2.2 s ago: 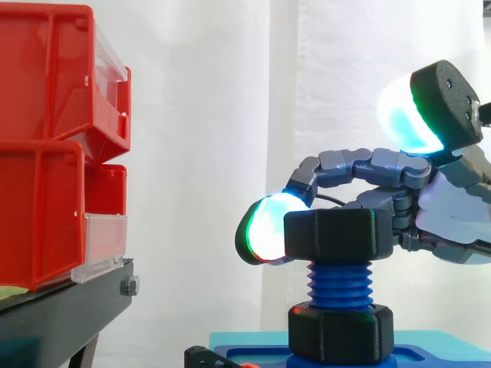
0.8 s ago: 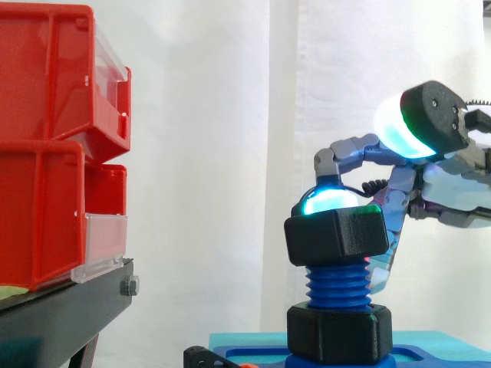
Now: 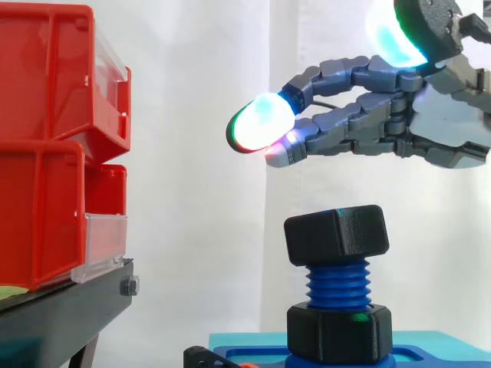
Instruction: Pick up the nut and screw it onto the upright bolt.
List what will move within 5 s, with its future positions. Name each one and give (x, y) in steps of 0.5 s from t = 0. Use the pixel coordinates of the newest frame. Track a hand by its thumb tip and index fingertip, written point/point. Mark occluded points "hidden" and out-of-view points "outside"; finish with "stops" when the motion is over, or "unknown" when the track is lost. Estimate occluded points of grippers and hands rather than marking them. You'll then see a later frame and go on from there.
black hex nut: (337, 235) (337, 235) (337, 235) (339, 238) (344, 246) (345, 247) (342, 248) (339, 249) stops
robot hand: (371, 19)/(242, 142) (386, 69)/(226, 207) (381, 80)/(222, 213) (383, 111)/(229, 237) (390, 134)/(246, 258) (386, 131)/(260, 255) (379, 94)/(261, 210) (372, 58)/(263, 165) (364, 32)/(256, 134) (355, 46)/(216, 157) (378, 103)/(219, 232)

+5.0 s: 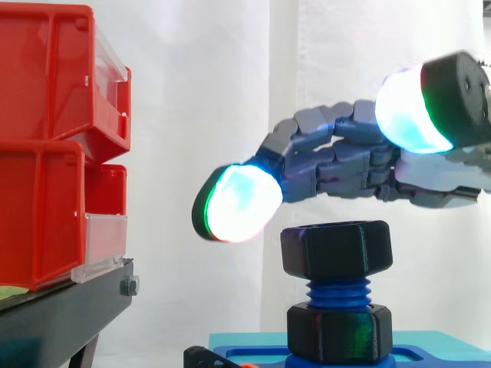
black hex nut: (337, 250) (338, 250) (339, 253) (340, 258) (342, 261) (340, 262) stops
robot hand: (378, 103)/(219, 232) (373, 126)/(239, 263) (363, 140)/(256, 271) (352, 152)/(272, 274) (343, 161)/(291, 278) (344, 159)/(318, 275) (358, 158)/(346, 261) (369, 154)/(347, 255) (366, 134)/(303, 250) (363, 114)/(259, 246) (363, 109)/(257, 253)

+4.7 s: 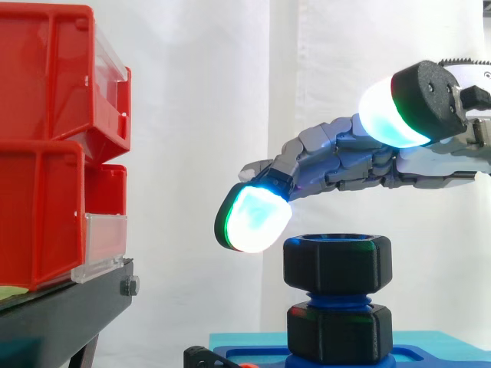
robot hand: (362, 106)/(241, 244) (363, 112)/(269, 259) (359, 136)/(295, 265) (354, 154)/(317, 268) (353, 173)/(332, 272) (349, 147)/(283, 228) (349, 98)/(236, 196) (361, 106)/(236, 221) (369, 137)/(250, 253) (372, 160)/(272, 274) (367, 162)/(299, 278)

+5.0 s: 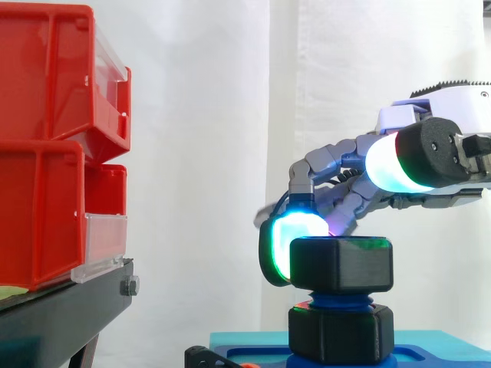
robot hand: (367, 162)/(299, 278) (361, 180)/(328, 278) (372, 205)/(363, 288) (360, 139)/(286, 225) (364, 121)/(249, 205) (379, 139)/(251, 226) (392, 173)/(262, 254) (389, 173)/(281, 261) (386, 178)/(323, 266) (380, 148)/(360, 236) (357, 65)/(262, 169)

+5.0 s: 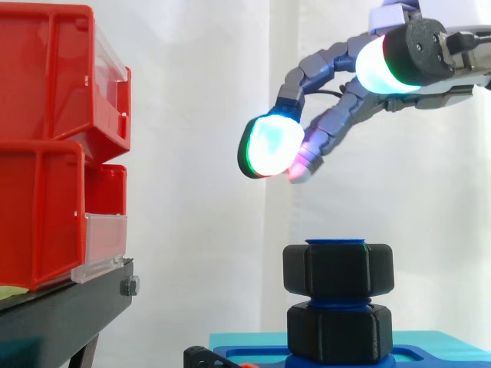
robot hand: (357, 65)/(262, 169) (344, 83)/(212, 179) (371, 129)/(228, 228) (380, 173)/(246, 262) (371, 152)/(259, 267) (363, 171)/(305, 282) (362, 191)/(330, 281) (352, 172)/(313, 252) (339, 139)/(259, 222) (340, 171)/(247, 252) (341, 187)/(255, 268)

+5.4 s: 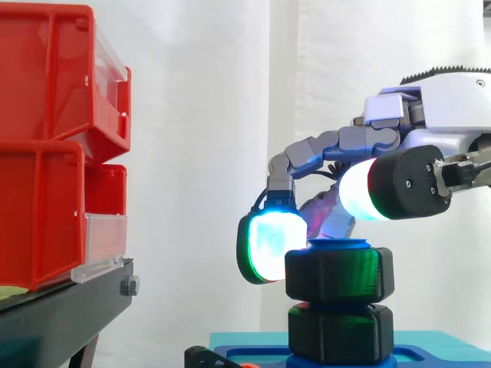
robot hand: (341, 191)/(272, 274) (337, 186)/(302, 278) (366, 210)/(382, 267) (369, 175)/(335, 248) (372, 139)/(289, 228) (371, 133)/(249, 235) (362, 160)/(248, 260) (355, 182)/(250, 281) (356, 191)/(265, 281) (355, 203)/(299, 271) (354, 206)/(328, 268)

